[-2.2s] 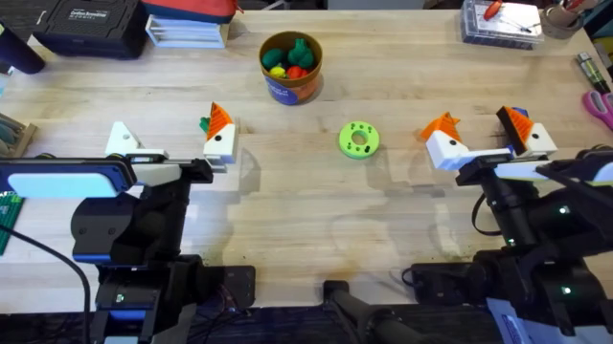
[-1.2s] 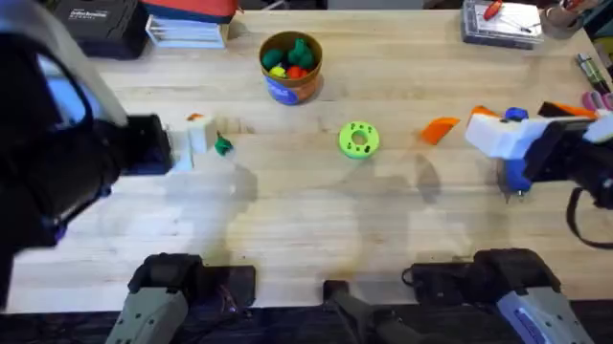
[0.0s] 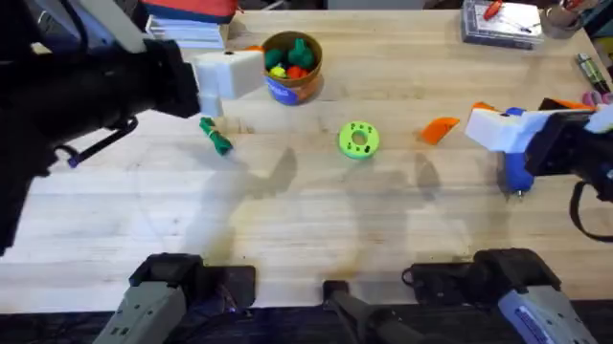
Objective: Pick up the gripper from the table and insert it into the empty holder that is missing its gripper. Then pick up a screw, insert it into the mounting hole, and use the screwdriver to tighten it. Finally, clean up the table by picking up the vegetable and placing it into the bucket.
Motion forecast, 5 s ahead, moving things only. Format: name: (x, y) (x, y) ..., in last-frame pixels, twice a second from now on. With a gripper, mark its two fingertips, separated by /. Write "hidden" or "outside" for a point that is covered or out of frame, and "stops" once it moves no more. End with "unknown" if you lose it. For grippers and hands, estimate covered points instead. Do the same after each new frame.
robot's left gripper: (205, 48)/(260, 53) (285, 94)/(328, 135) (291, 137)/(327, 179) (289, 139)/(322, 182) (291, 151)/(318, 198) stops
robot's right gripper: (481, 106)/(543, 104) (481, 106)/(543, 104) (481, 106)/(543, 104) (481, 106)/(543, 104) (481, 106)/(543, 104) (481, 106)/(543, 104) (474, 95)/(534, 90) (430, 128)/(476, 114) (429, 137)/(468, 113) (434, 136)/(453, 123) (446, 125)/(446, 125)

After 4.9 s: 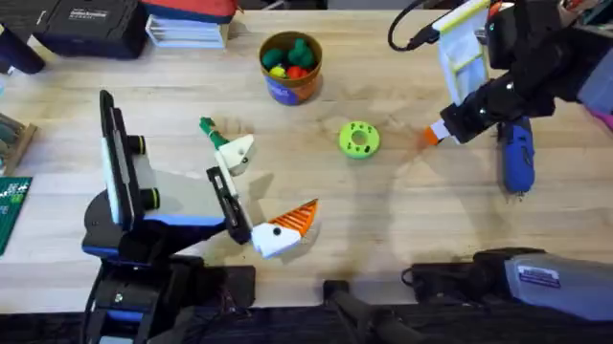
orange gripper finger piece: (439, 131) (448, 105) (355, 118) (301, 151) (279, 148) (267, 147) (252, 141) (244, 141) stops
robot's left gripper: (292, 152)/(319, 201) (292, 152)/(319, 201) (292, 152)/(319, 201) (292, 152)/(319, 201) (292, 152)/(318, 200) (289, 149)/(317, 196) (277, 138)/(310, 180) (267, 132)/(303, 168) (278, 140)/(310, 180) stops
robot's right gripper: (444, 128)/(444, 128) (474, 106)/(474, 106) (359, 112)/(359, 112) (308, 149)/(308, 149) (292, 138)/(292, 138) (284, 141)/(284, 141) (263, 133)/(263, 133) (253, 134)/(253, 134) (249, 139)/(249, 139) stops

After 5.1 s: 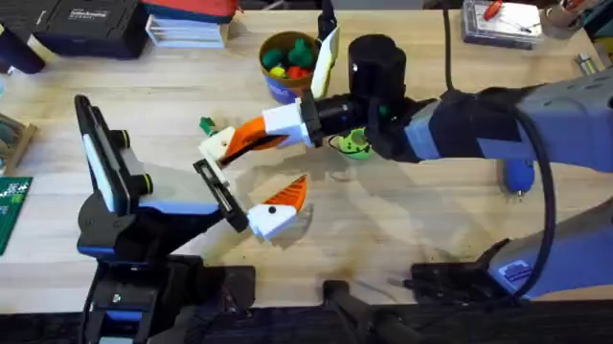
orange gripper finger piece: (242, 144) (246, 146) (253, 151) stops
robot's left gripper: (277, 139)/(309, 179) (279, 141)/(311, 183) (288, 148)/(316, 194) (291, 151)/(318, 198) stops
robot's right gripper: (246, 139)/(246, 139) (249, 142)/(250, 143) (255, 149)/(258, 152) (254, 146)/(263, 157) (269, 114)/(278, 129) (313, 54)/(324, 75) (375, 86)/(414, 89) (385, 127)/(429, 124) (370, 148)/(402, 137) (363, 147)/(385, 139) (362, 148)/(377, 142)

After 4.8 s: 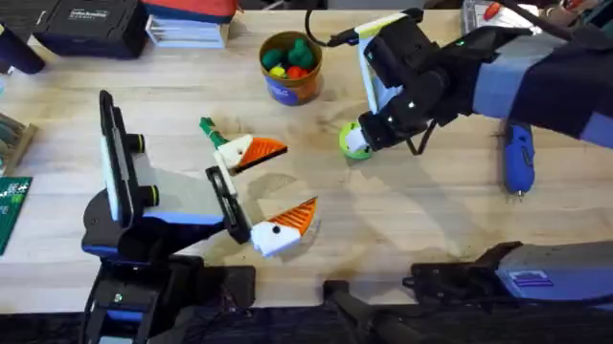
small black screw: hidden hidden hidden hidden (348, 128) (284, 118) (251, 143) hidden hidden hidden hidden
robot's right gripper: (362, 144)/(381, 137) (365, 148)/(374, 145) (370, 148)/(370, 148) (377, 146)/(377, 146) (366, 117)/(366, 117) (288, 107)/(288, 107) (254, 125)/(254, 125) (245, 141)/(245, 141) (244, 142)/(244, 142) (244, 144)/(244, 144) (237, 150)/(237, 150)

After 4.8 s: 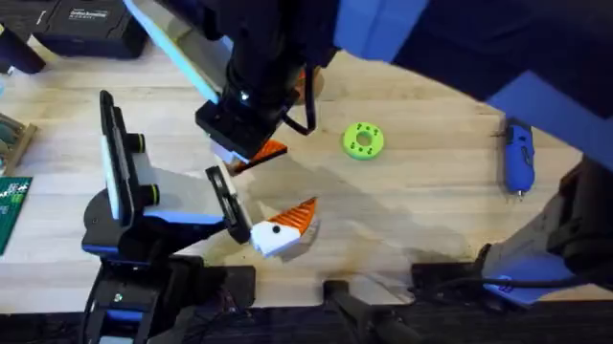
orange gripper finger piece: (257, 153) (257, 153) (257, 153) (257, 153) (262, 161) (268, 171) (272, 177) stops
small black screw: hidden hidden (239, 151) (239, 151) (244, 160) (249, 170) (252, 177) stops
robot's left gripper: (291, 152)/(318, 199) (291, 152)/(318, 199) (291, 152)/(318, 200) (291, 152)/(318, 200) (291, 152)/(318, 200) (304, 175)/(304, 175) stops
robot's right gripper: (237, 150)/(237, 150) (230, 161)/(251, 136) (264, 137)/(304, 106) (338, 139)/(378, 112) (387, 212)/(403, 158) (376, 204)/(391, 154) (403, 140)/(441, 124) (502, 127)/(553, 135) (509, 123)/(558, 127) (494, 139)/(536, 138) (508, 138)/(516, 138)

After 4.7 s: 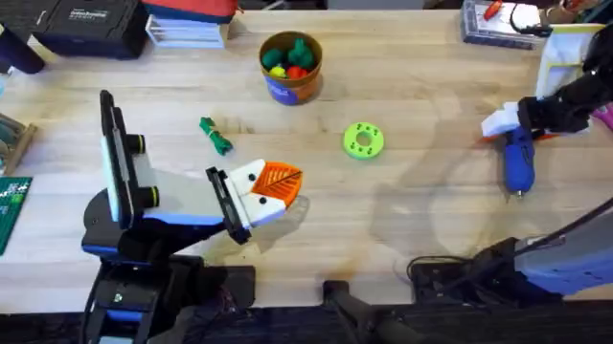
blue electric screwdriver: (518, 152) (520, 142) (523, 131) (533, 111) (464, 69) (349, 62) (309, 55) (284, 81) (260, 103) (252, 110) (249, 111)
robot's right gripper: (493, 138)/(534, 138) (512, 138)/(512, 138) (521, 124)/(521, 124) (542, 92)/(542, 92) (496, 10)/(496, 10) (336, 27)/(336, 27) (290, 32)/(291, 32) (260, 72)/(260, 71) (236, 98)/(236, 97) (226, 107)/(226, 106) (224, 108)/(224, 108)

